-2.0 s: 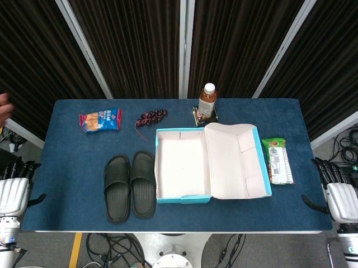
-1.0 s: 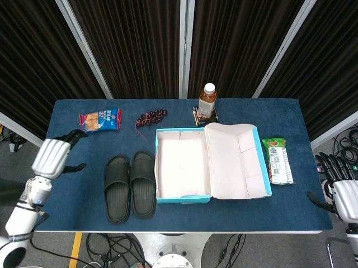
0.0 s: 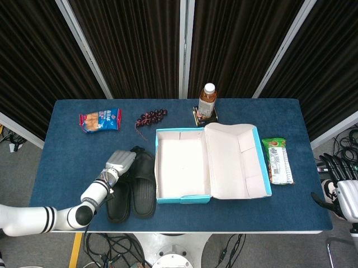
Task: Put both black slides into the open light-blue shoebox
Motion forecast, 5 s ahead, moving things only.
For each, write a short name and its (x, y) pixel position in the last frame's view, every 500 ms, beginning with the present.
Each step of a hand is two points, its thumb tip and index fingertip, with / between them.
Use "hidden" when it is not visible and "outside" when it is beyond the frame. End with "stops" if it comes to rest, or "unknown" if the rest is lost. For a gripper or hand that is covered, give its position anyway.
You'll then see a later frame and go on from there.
black slide sandal: (143, 184) (143, 184) (142, 183) (134, 164) (155, 149) (182, 149) (192, 156) (195, 162) stops
left robot hand: (133, 174)/(144, 151) (135, 178)/(142, 161) (133, 176)/(141, 158) (122, 161)/(128, 139) (141, 148)/(146, 120) (168, 147)/(174, 120) (180, 154)/(187, 127) (183, 160)/(190, 134) (183, 161)/(190, 134) (181, 163)/(192, 131) (179, 169)/(197, 138)

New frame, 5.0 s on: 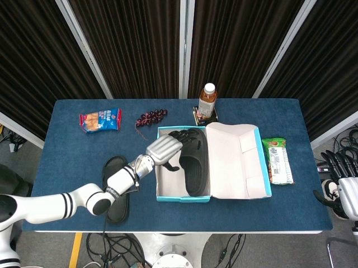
black slide sandal: (195, 161) (195, 161) (190, 162) (186, 161) stops
black slide sandal: (116, 189) (116, 189) (116, 189) (116, 189) (116, 189) (116, 189) (116, 189) (114, 190) (115, 174) (144, 153) (167, 147)
left robot hand: (179, 169)/(197, 138) (185, 179)/(211, 161) (180, 175)/(200, 158) (178, 180)/(197, 163) (157, 163)/(172, 140) (113, 178)/(124, 146) (106, 183)/(114, 157) (105, 183)/(114, 162) (105, 169)/(110, 145) (132, 151)/(138, 123) (156, 147)/(161, 119)
right robot hand: (313, 191)/(321, 153) (315, 192)/(323, 154) (314, 191)/(322, 154) (314, 191)/(322, 154) (314, 191)/(322, 154) (309, 190)/(316, 153) (308, 191)/(314, 153) (308, 191)/(314, 154) (310, 191)/(316, 154) (311, 192)/(318, 154) (311, 193)/(319, 155)

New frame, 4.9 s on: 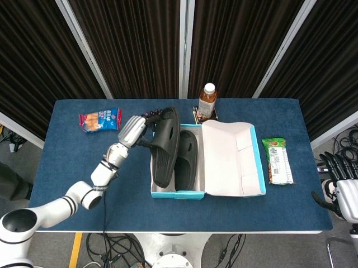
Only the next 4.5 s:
black slide sandal: (166, 146) (175, 152) (172, 154) (170, 158) (167, 160) (165, 161) stops
left robot hand: (154, 146)/(159, 118) (163, 151)/(168, 124) (161, 154)/(166, 128) (159, 157)/(164, 132) (157, 159)/(166, 133) (155, 163)/(169, 132) (157, 164)/(171, 138) (157, 164)/(172, 142) (125, 148)/(130, 120) (63, 172)/(58, 142)
right robot hand: (312, 193)/(319, 155) (311, 193)/(319, 155) (312, 193)/(319, 155) (312, 192)/(319, 155) (312, 192)/(319, 155) (313, 192)/(321, 155) (313, 193)/(322, 155) (314, 193)/(322, 156) (315, 194)/(325, 157) (314, 197)/(327, 160)

